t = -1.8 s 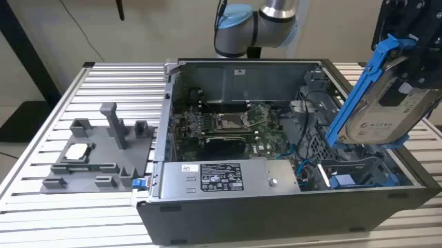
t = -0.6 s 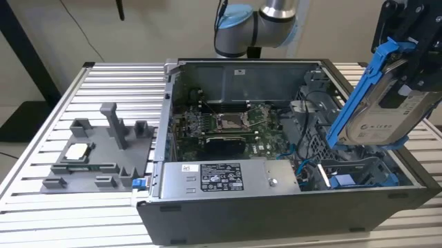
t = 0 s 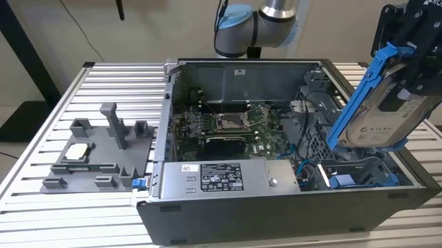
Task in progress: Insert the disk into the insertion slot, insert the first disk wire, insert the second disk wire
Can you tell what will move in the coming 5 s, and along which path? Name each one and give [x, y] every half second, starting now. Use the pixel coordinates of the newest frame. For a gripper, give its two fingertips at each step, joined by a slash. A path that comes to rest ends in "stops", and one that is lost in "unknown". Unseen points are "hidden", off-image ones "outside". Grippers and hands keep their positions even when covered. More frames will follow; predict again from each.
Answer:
hard disk in blue caddy: [387, 103] [387, 105] [387, 107] [386, 110] [385, 113] [383, 116] [382, 118] [381, 121] [379, 123] [378, 126] [377, 128]
gripper: [376, 97]/[387, 108] [376, 99]/[386, 110] [375, 101]/[385, 112] [375, 103]/[385, 113] [374, 105]/[384, 116] [372, 109]/[382, 120] [371, 111]/[380, 122] [370, 113]/[379, 125] [368, 116]/[378, 127] [367, 118]/[376, 129] [367, 119]/[376, 131]

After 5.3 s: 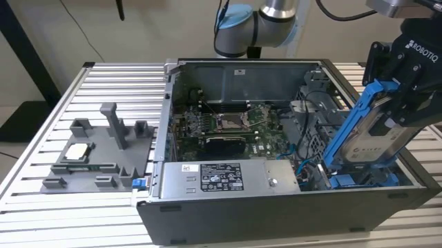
hard disk in blue caddy: [377, 129] [376, 132] [374, 135] [373, 137] [372, 139] [369, 143] [367, 147] [364, 151] [360, 157] [344, 182] [341, 187]
gripper: [367, 121]/[376, 132] [367, 124]/[376, 135] [367, 126]/[375, 137] [365, 128]/[374, 139] [364, 130]/[373, 141] [362, 134]/[370, 145] [359, 138]/[367, 149] [356, 142]/[364, 153] [356, 143]/[363, 154] [355, 140]/[366, 155] [358, 134]/[369, 149]

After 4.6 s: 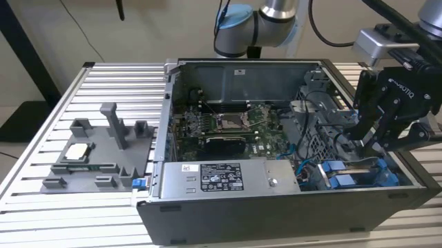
gripper: [356, 139]/[366, 154] [358, 133]/[368, 148] [353, 127]/[363, 141] [351, 123]/[360, 137] [348, 122]/[358, 135] [346, 123]/[355, 136] [345, 124]/[354, 136] [348, 127]/[352, 133] [349, 128]/[351, 132] [350, 130]/[352, 134] [352, 133]/[355, 137]

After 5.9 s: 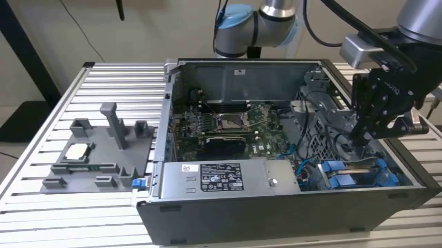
gripper: [356, 139]/[359, 143] [358, 143]/[361, 148] [360, 147]/[363, 152] [361, 150]/[364, 154] [364, 152]/[367, 156] [364, 154]/[367, 158] [364, 155]/[367, 159] [364, 156]/[367, 160] [364, 156]/[367, 161] [363, 158]/[365, 162] [361, 159]/[364, 164]

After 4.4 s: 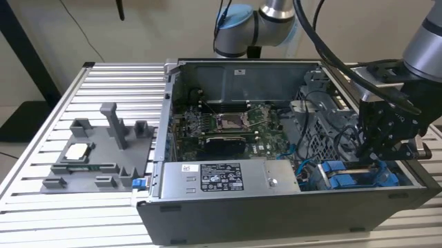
gripper: [363, 157]/[366, 162] [361, 159]/[364, 164] [363, 154]/[368, 162] [368, 147]/[374, 154] [374, 139]/[381, 147] [381, 131]/[387, 138] [383, 127]/[390, 135] [385, 127]/[392, 135] [391, 127]/[398, 135] [395, 127]/[403, 135] [394, 125]/[401, 132]

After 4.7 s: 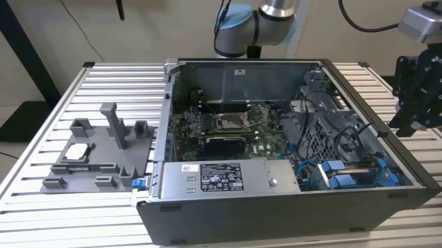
gripper: [396, 126]/[403, 134] [392, 122]/[399, 130] [389, 119]/[395, 126] [387, 122]/[394, 129] [386, 125]/[392, 132] [385, 125]/[392, 132] [385, 126]/[391, 133] stops

